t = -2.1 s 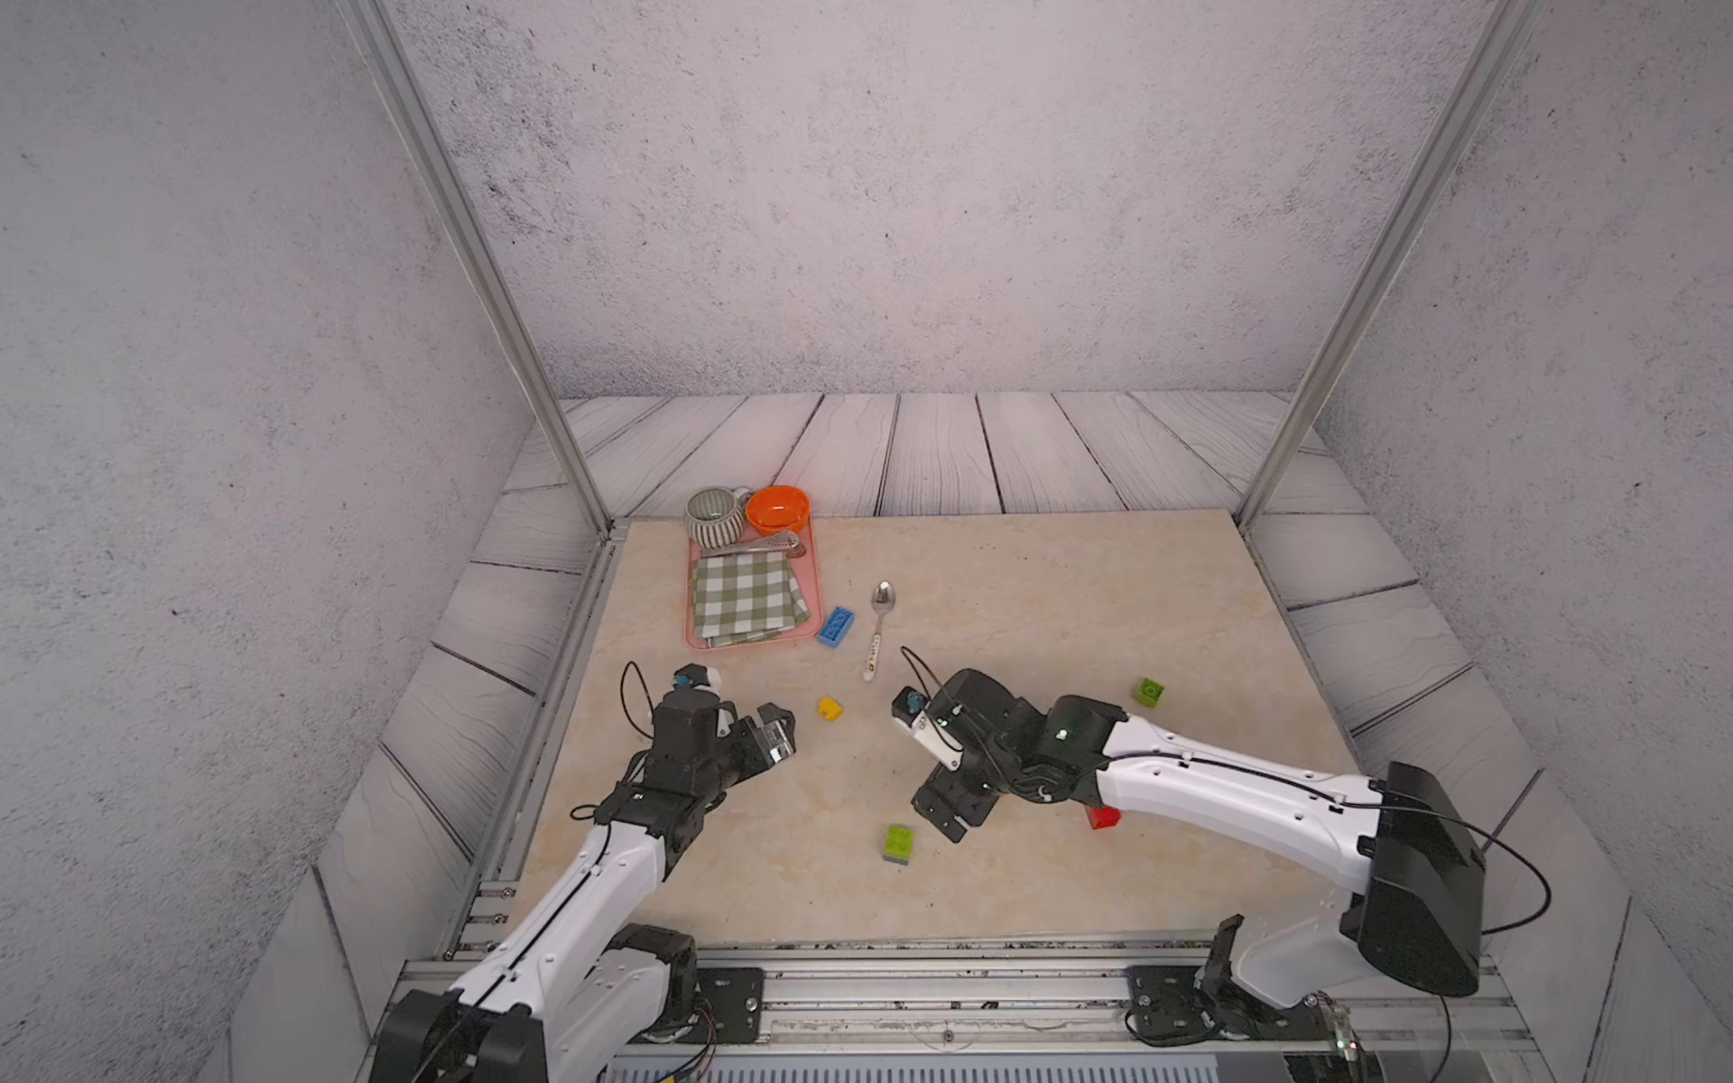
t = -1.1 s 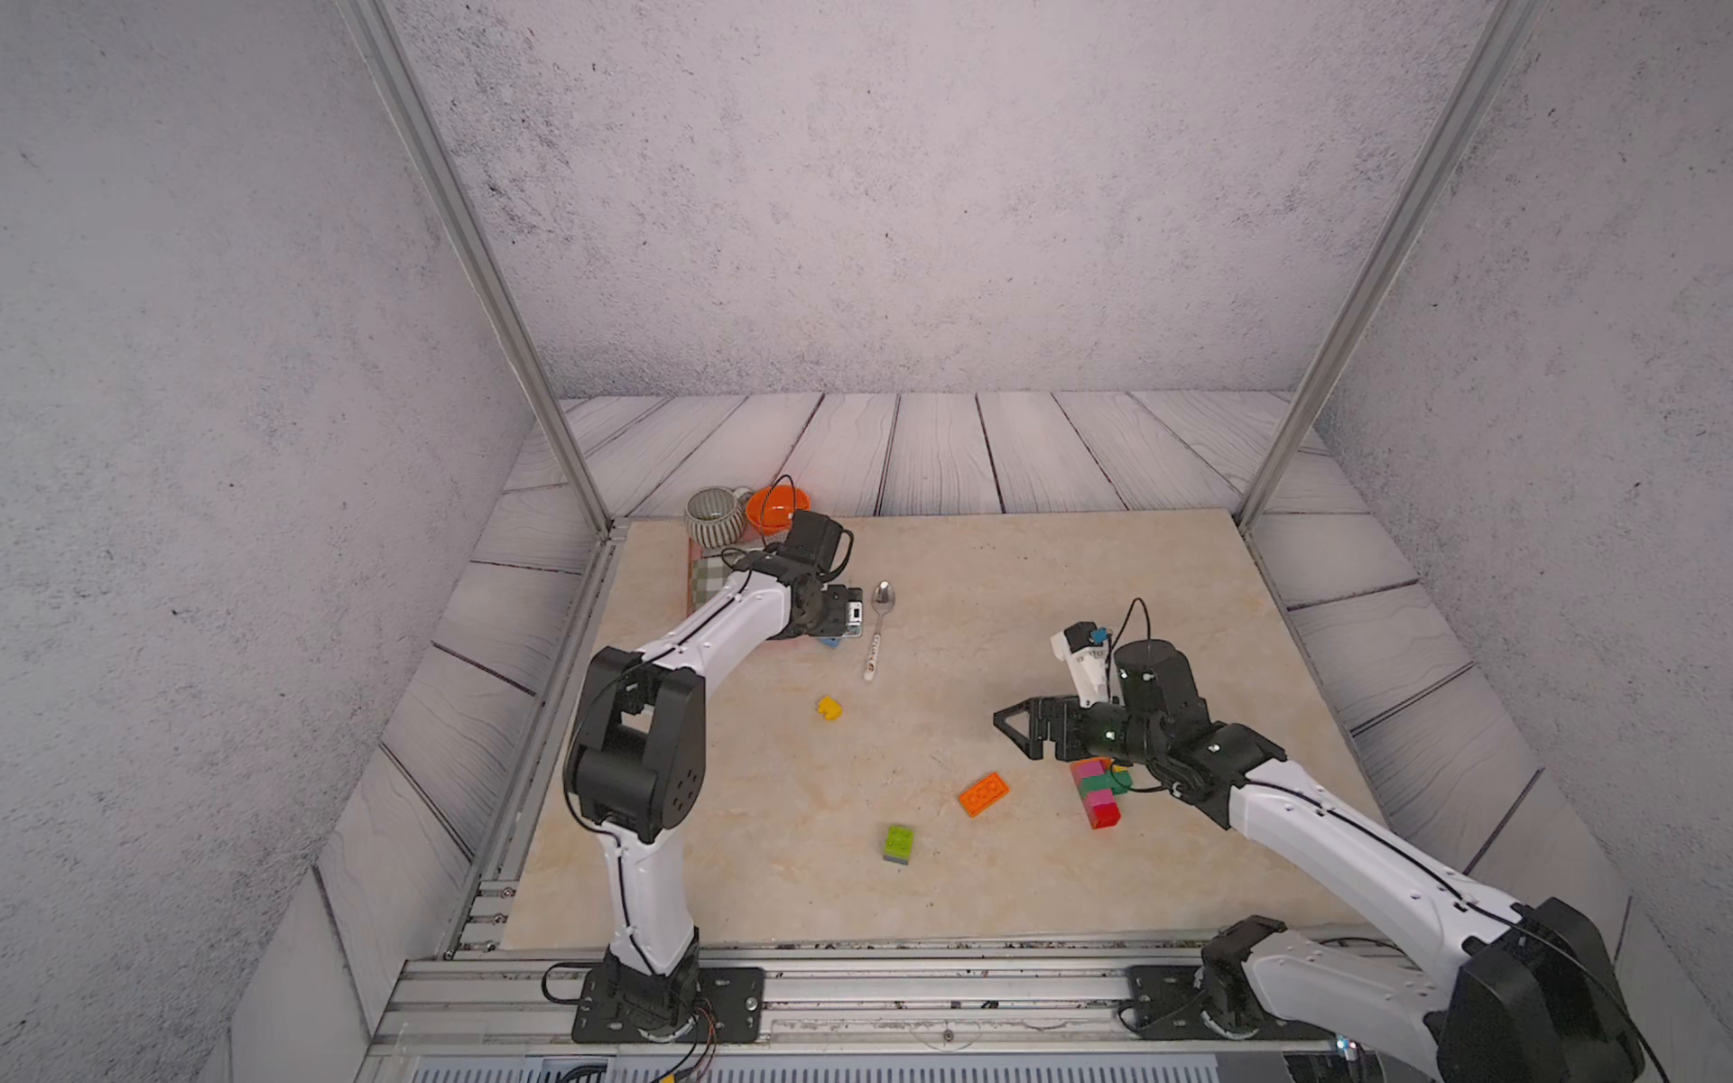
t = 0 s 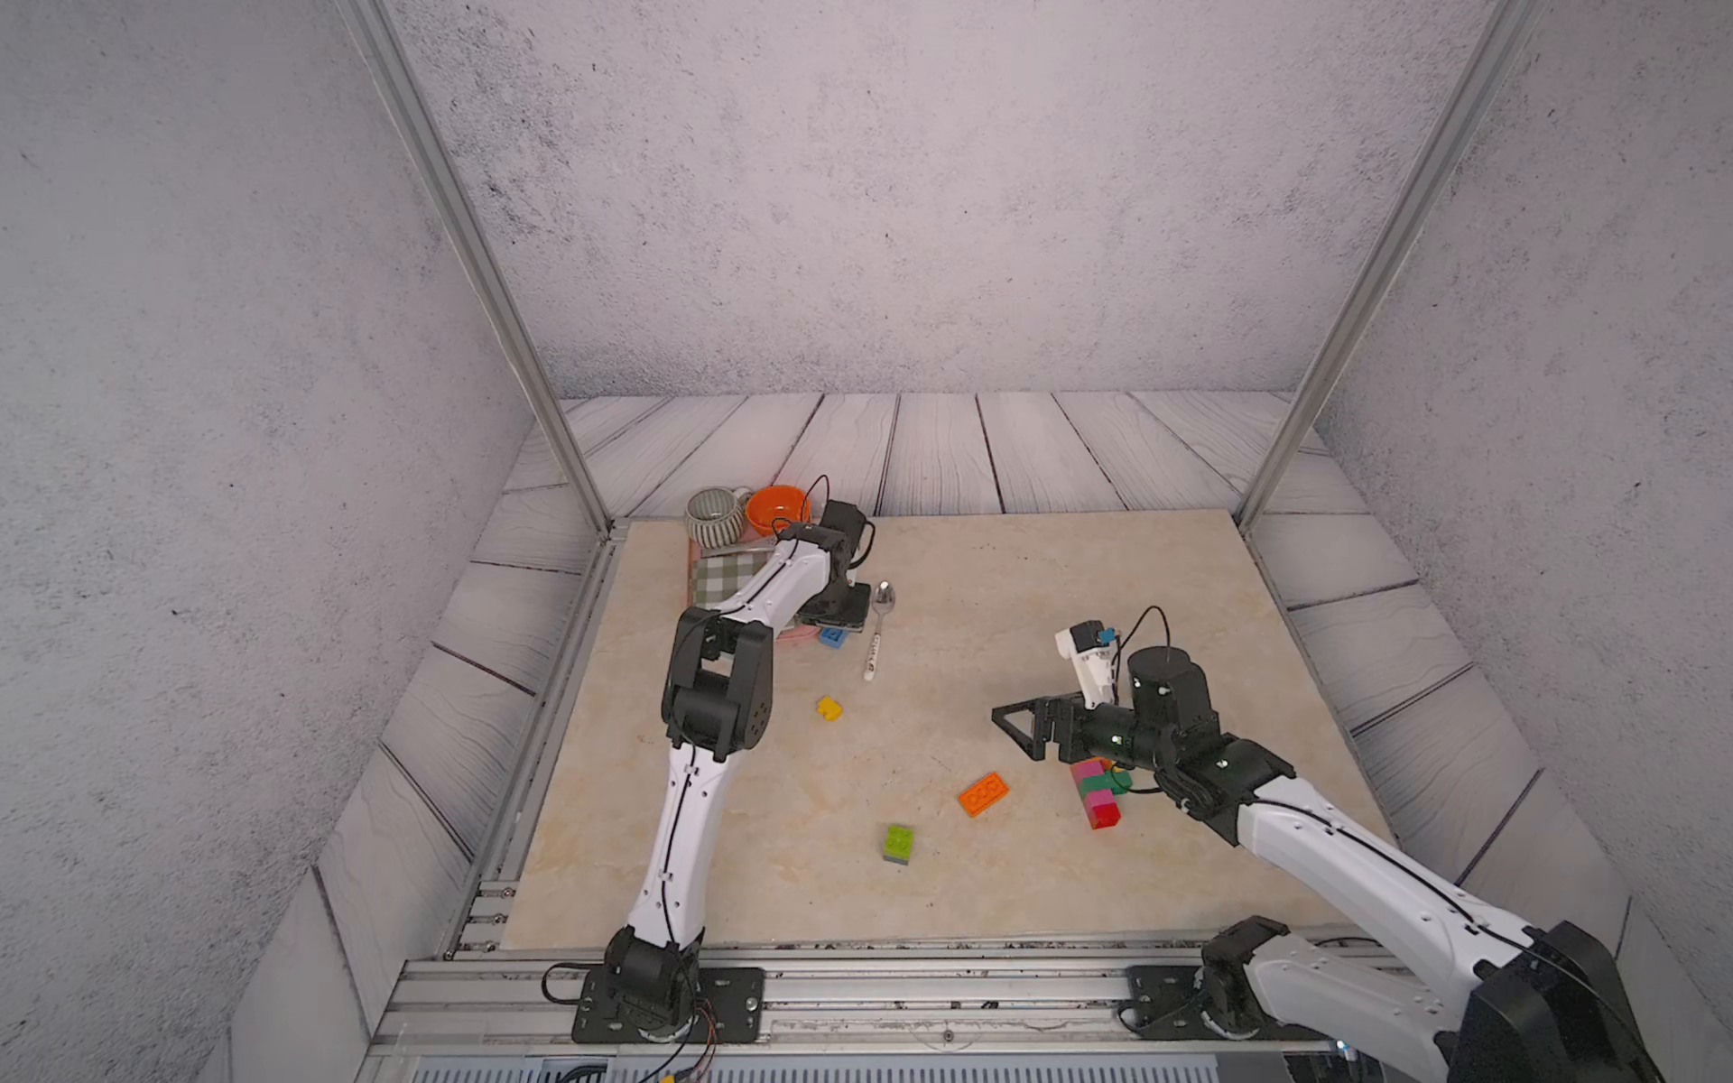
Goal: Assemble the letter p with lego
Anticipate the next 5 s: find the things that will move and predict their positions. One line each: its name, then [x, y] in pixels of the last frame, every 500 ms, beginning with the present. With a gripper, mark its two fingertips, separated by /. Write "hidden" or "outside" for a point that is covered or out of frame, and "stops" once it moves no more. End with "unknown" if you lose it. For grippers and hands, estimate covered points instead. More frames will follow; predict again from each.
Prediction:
blue rectangular lego brick: [837, 628] [832, 634] [859, 649] [913, 663] [956, 674] [956, 701] [956, 728] [949, 729] [942, 731] stops
robot's left gripper: [831, 622]/[859, 627] [837, 627]/[856, 630] [848, 617]/[867, 612] [934, 665]/[941, 657] [961, 658]/[963, 656] [957, 658]/[961, 656] [957, 669]/[962, 666] [958, 687]/[963, 687] [944, 688]/[950, 687] [943, 687]/[949, 687] [840, 671]/[878, 656]
robot's right gripper: [996, 712]/[1041, 705] [993, 714]/[1036, 707] [985, 727]/[1021, 718] [979, 705]/[993, 692] [963, 682]/[962, 679] [955, 696]/[955, 693] [961, 738]/[962, 732] [957, 733]/[957, 729] [946, 710]/[945, 707] [935, 728]/[935, 724] [925, 771]/[936, 759]

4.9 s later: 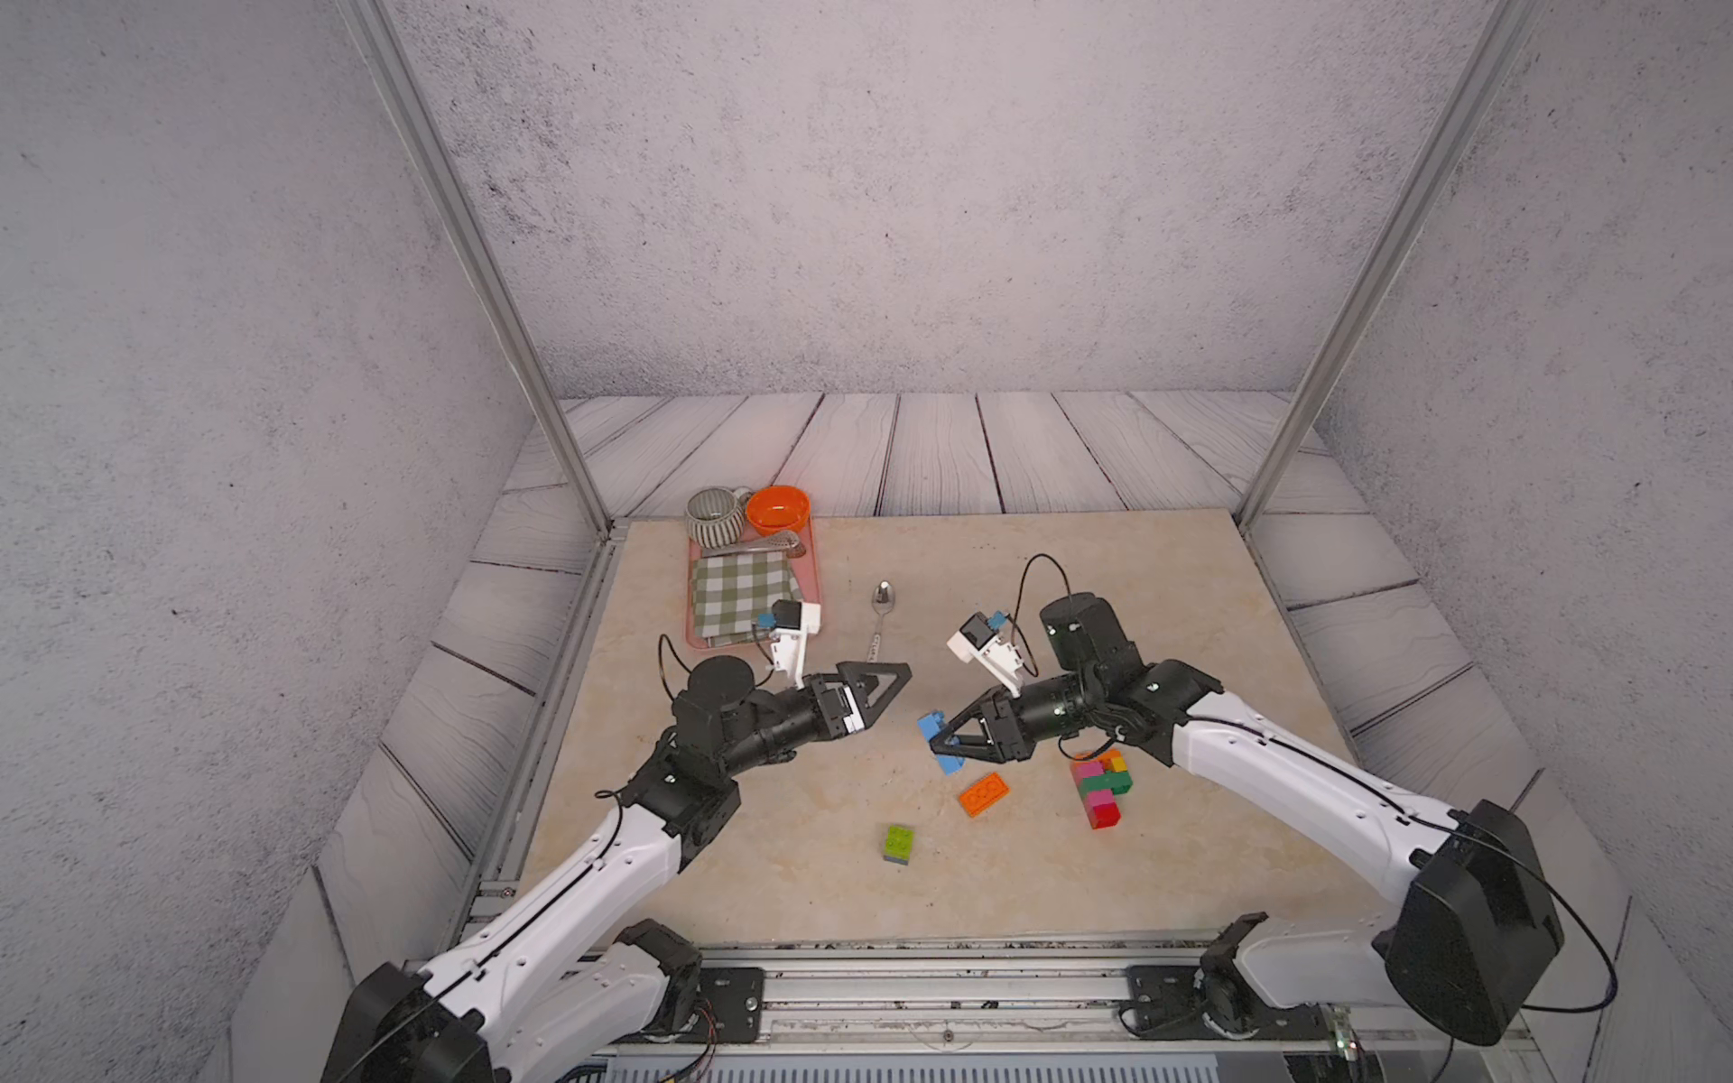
blue rectangular lego brick: [940, 742] hidden hidden hidden hidden hidden hidden hidden hidden [922, 839] [926, 841]
robot's left gripper: [876, 677]/[907, 669] [761, 728]/[804, 692] [734, 739]/[774, 698] stops
robot's right gripper: [933, 747]/[940, 739] [924, 819]/[935, 796] [913, 835]/[920, 808] [907, 847]/[912, 821] [908, 851]/[914, 824] [910, 853]/[916, 826] stops

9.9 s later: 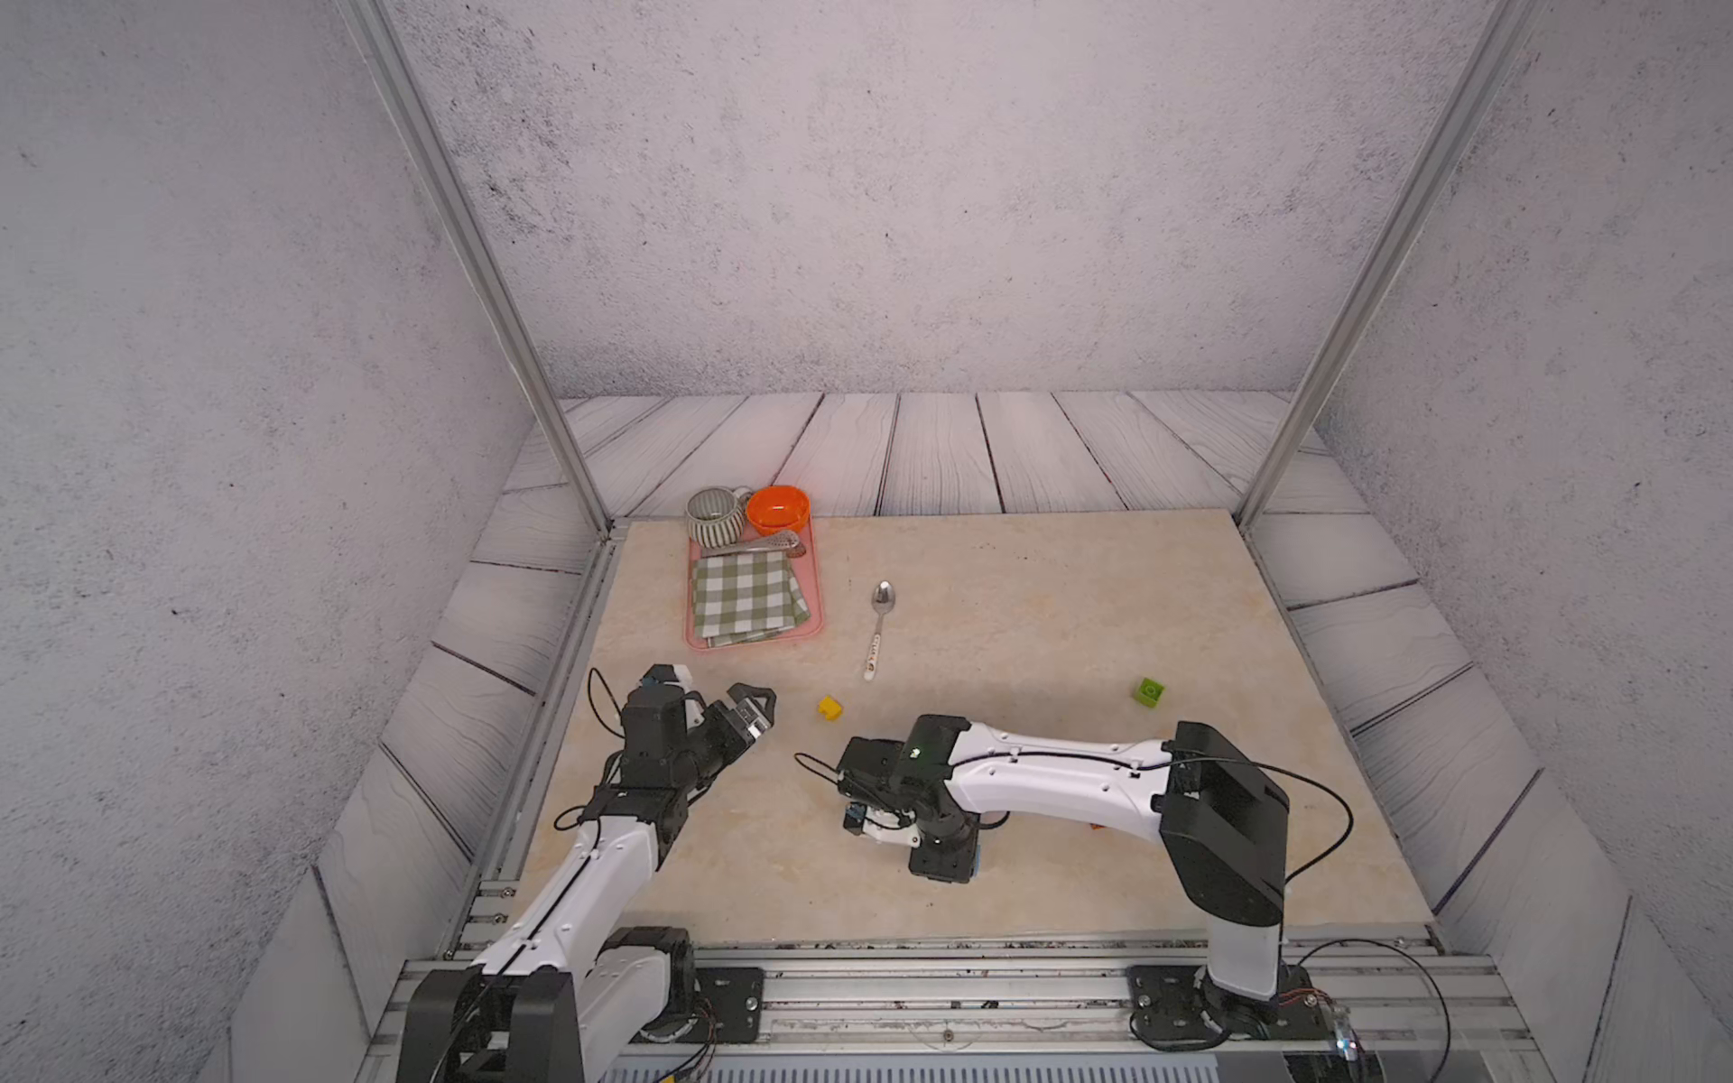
lime green square lego brick: [1148, 693] [1148, 693] [1148, 693] [1148, 693] hidden hidden [1148, 693] [1146, 691] [1111, 670] [1052, 661] [1005, 663]
robot's left gripper: [730, 733]/[771, 694] [730, 733]/[771, 694] [729, 733]/[771, 694] [739, 736]/[783, 699] [789, 720]/[842, 701] [835, 723]/[892, 719] [833, 726]/[891, 723] [834, 724]/[891, 722] [843, 705]/[898, 712] [900, 681]/[934, 713] [959, 666]/[980, 707]
robot's right gripper: [952, 871]/[956, 844] [961, 877]/[963, 849] [959, 873]/[962, 845] [941, 854]/[958, 785] [972, 788]/[1022, 739] [1065, 710]/[1136, 710] [1142, 684]/[1203, 712] [1139, 683]/[1170, 698] [1108, 667]/[1126, 679] [1048, 650]/[1050, 670] [1007, 643]/[1004, 665]

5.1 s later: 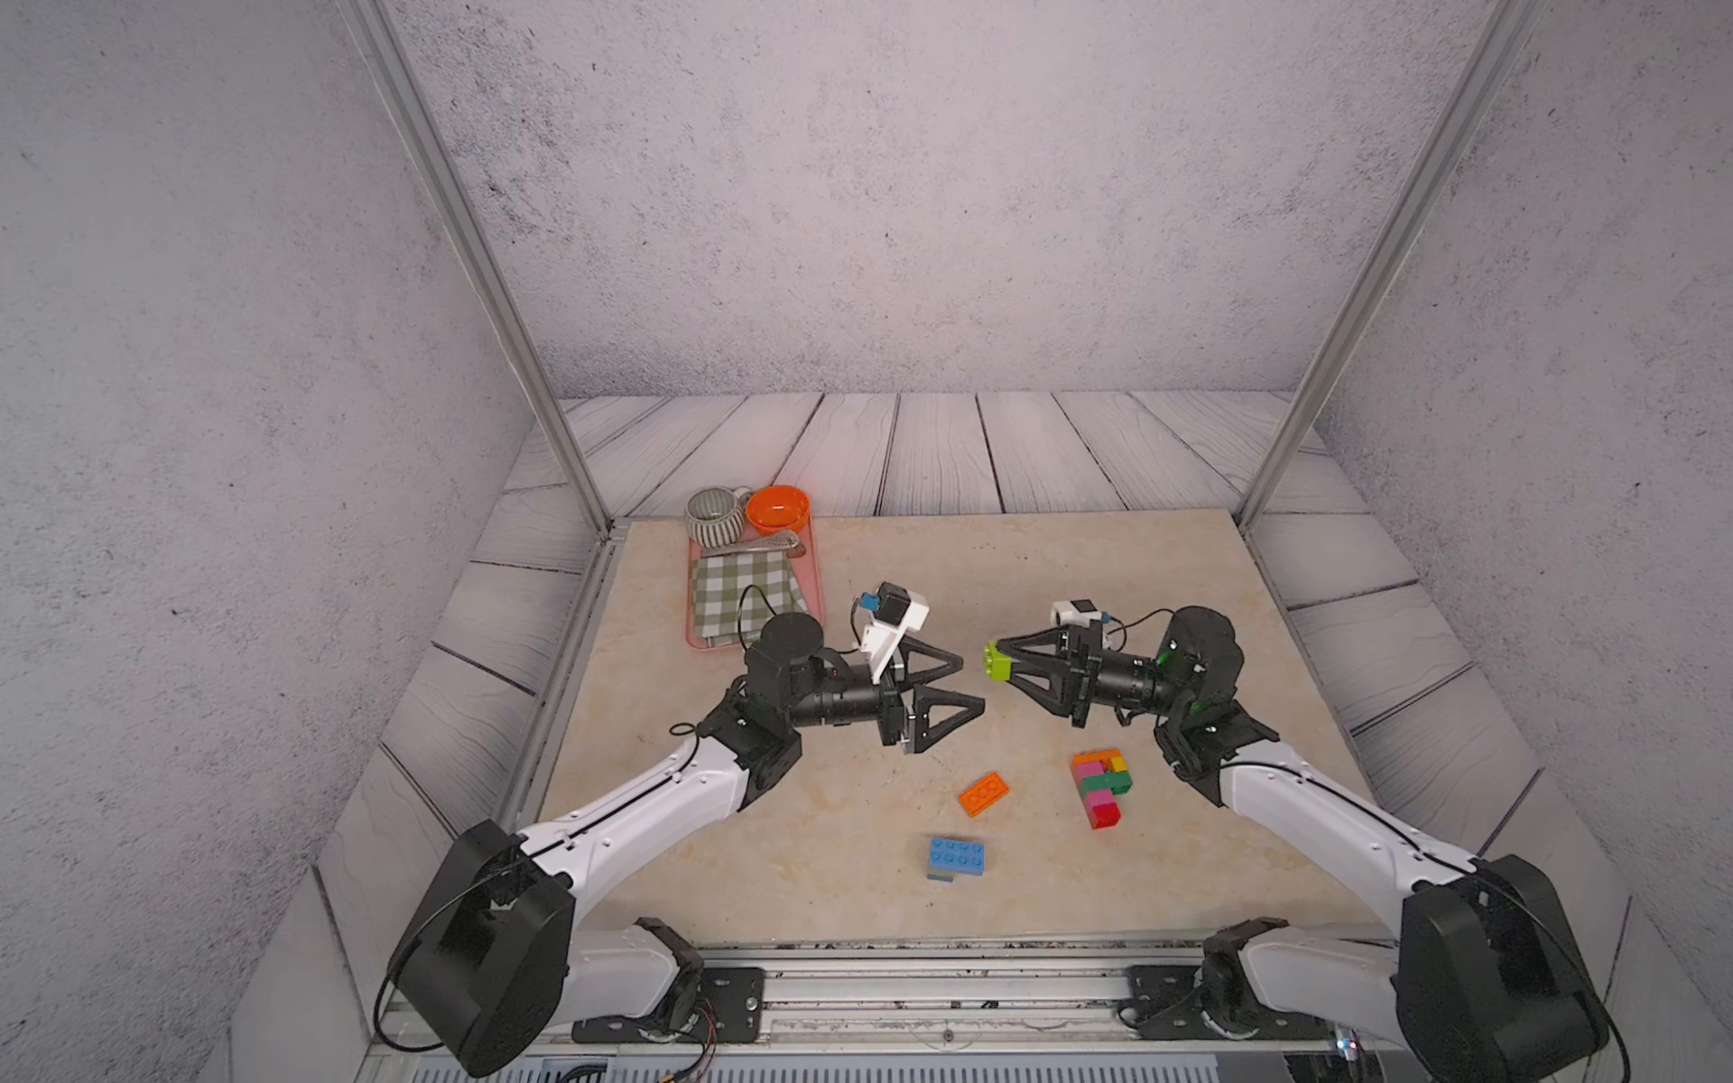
blue rectangular lego brick: [956, 856] [956, 856] [956, 856] [956, 856] [956, 856] [956, 856] [956, 856] [951, 856] [945, 856] [940, 856] [919, 849]
lime green lego brick with grey base: [940, 864] [940, 864] [940, 864] [940, 864] [940, 864] [940, 864] [937, 862] [933, 861] [928, 861] [923, 861] [905, 854]
lime green square lego brick: [996, 663] [974, 677] [963, 686] [946, 717] [940, 811] [935, 853] [939, 850] [935, 848] [929, 849] [923, 850] [905, 846]
robot's left gripper: [962, 662]/[983, 704] [965, 667]/[981, 701] [966, 673]/[975, 690] [932, 692]/[951, 696] [934, 809]/[961, 814] [921, 843]/[948, 849] [929, 838]/[956, 842] [928, 843]/[955, 848] [928, 844]/[954, 850] [913, 842]/[940, 847] [890, 836]/[917, 841]
robot's right gripper: [999, 646]/[996, 668] [972, 665]/[971, 688] [968, 667]/[966, 691] [1006, 652]/[1040, 680] [1056, 731]/[1118, 741] stops

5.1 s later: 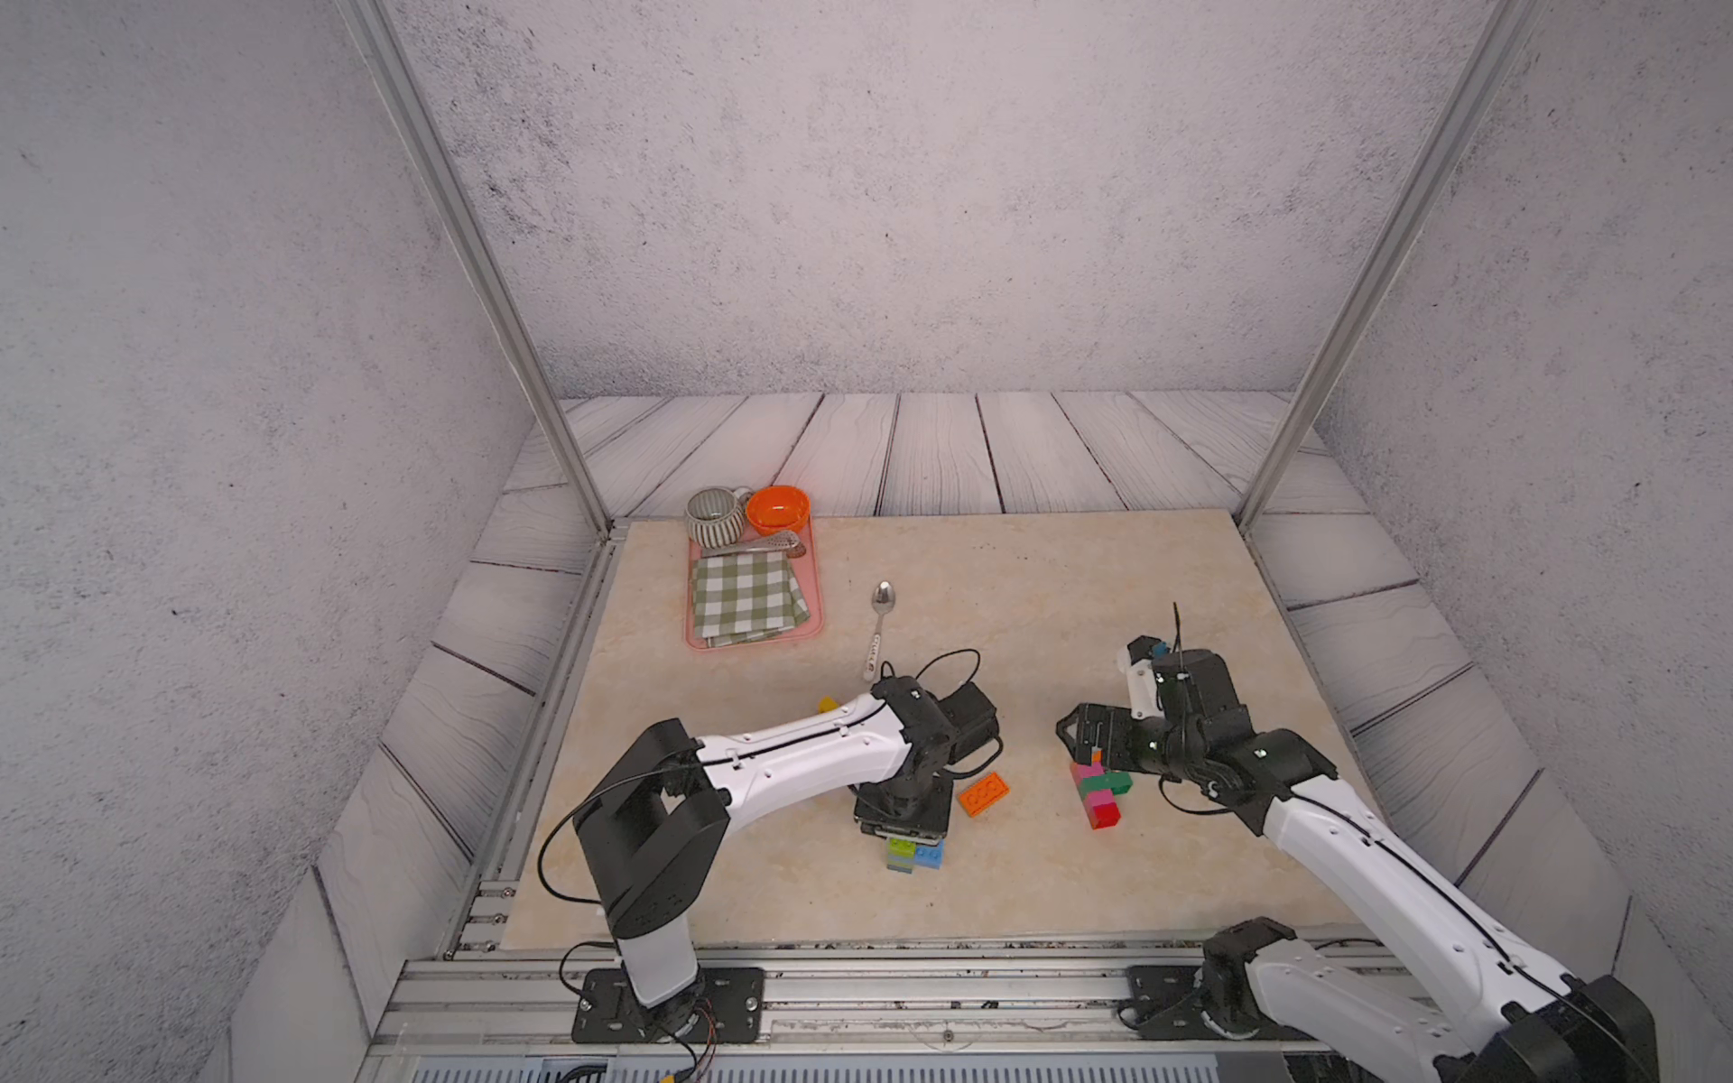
small yellow lego brick: [829, 709] hidden hidden [829, 709] hidden [829, 709] hidden hidden [850, 712] [903, 710] [964, 707]
robot's left gripper: [885, 835]/[918, 841] [838, 807]/[891, 811] [813, 739]/[868, 739] [819, 691]/[864, 688] [834, 703]/[875, 699] [819, 685]/[863, 683] [825, 709]/[862, 710] [832, 714]/[866, 714] [838, 718]/[860, 716] [887, 697]/[905, 684] [975, 722]/[984, 699]
robot's right gripper: [1061, 727]/[1124, 736] [1049, 737]/[1110, 743] [1034, 736]/[1093, 742] [1028, 734]/[1077, 739] [1023, 738]/[1069, 744] [1021, 736]/[1067, 742] [1021, 738]/[1066, 743] [1019, 735]/[1065, 740] [1016, 734]/[1067, 740] [1033, 716]/[1084, 725] [1014, 700]/[1042, 705]

